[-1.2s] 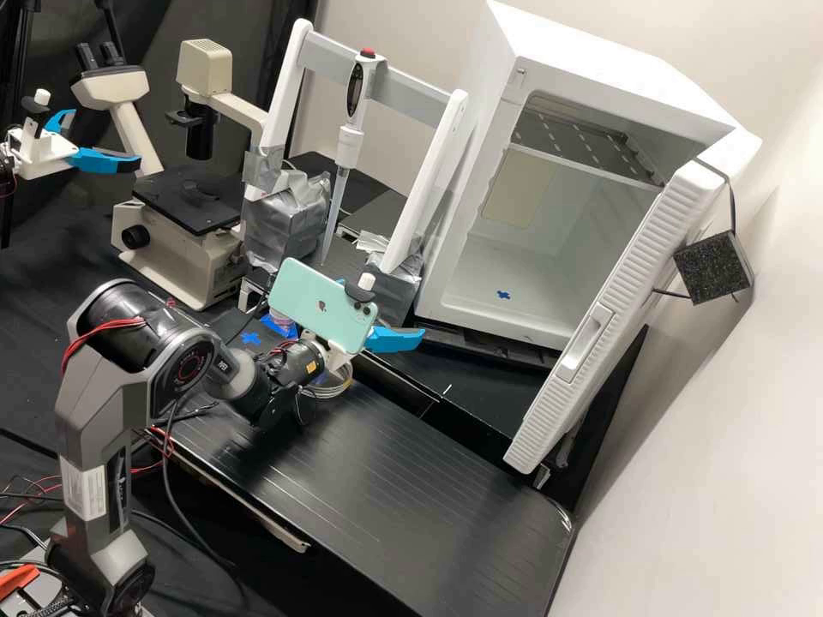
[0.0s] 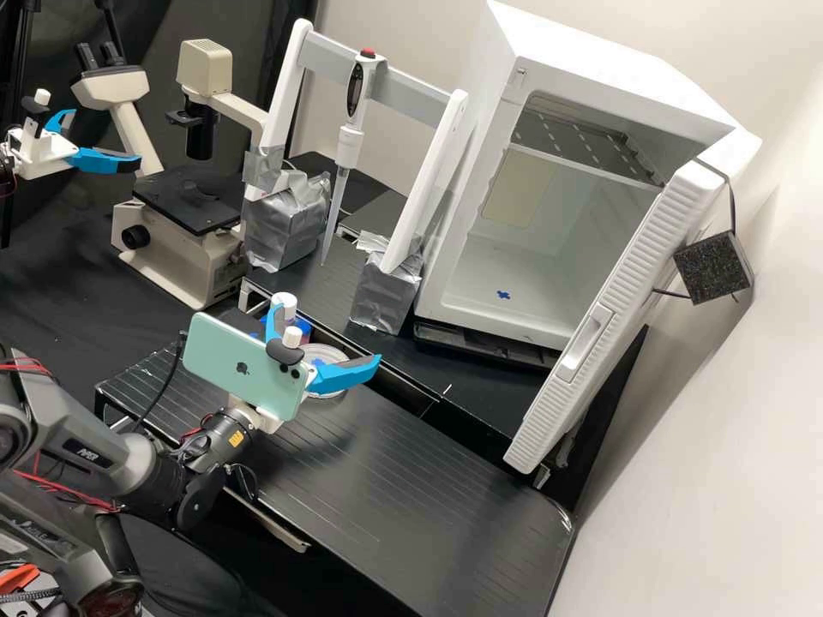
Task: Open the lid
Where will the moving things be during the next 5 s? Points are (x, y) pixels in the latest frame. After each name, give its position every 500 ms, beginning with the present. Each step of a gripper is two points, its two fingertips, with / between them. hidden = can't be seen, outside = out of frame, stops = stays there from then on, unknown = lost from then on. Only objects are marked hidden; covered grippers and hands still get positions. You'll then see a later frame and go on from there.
clear petri dish lid: (320, 369) (320, 369) (320, 369) (320, 369) (320, 369) (320, 369) (320, 369) (320, 367) (321, 357) (363, 386) (399, 415)
robot's right gripper: (374, 359)/(305, 319) (360, 366)/(292, 328) (372, 380)/(306, 340) (371, 379)/(304, 339) (374, 387)/(309, 345) (366, 381)/(320, 352) (366, 381)/(320, 352) (362, 377)/(316, 348) (362, 366)/(315, 337) (401, 403)/(358, 363) (449, 449)/(412, 403)

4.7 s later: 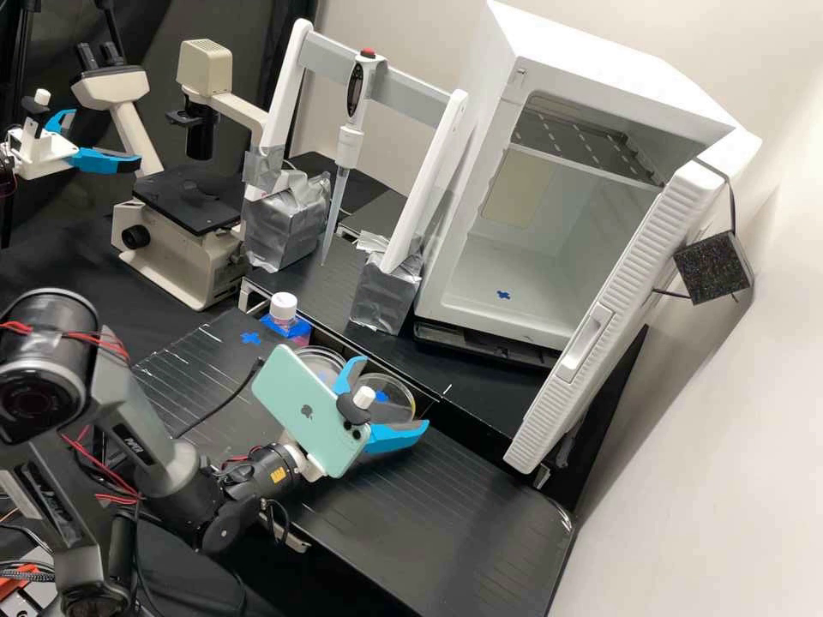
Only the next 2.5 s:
clear petri dish lid: (382, 401) (410, 424) stops
robot's right gripper: (423, 424)/(383, 380) (447, 449)/(410, 404) (451, 458)/(399, 394) (444, 448)/(390, 385) (384, 345)/(314, 297) (381, 348)/(316, 298)

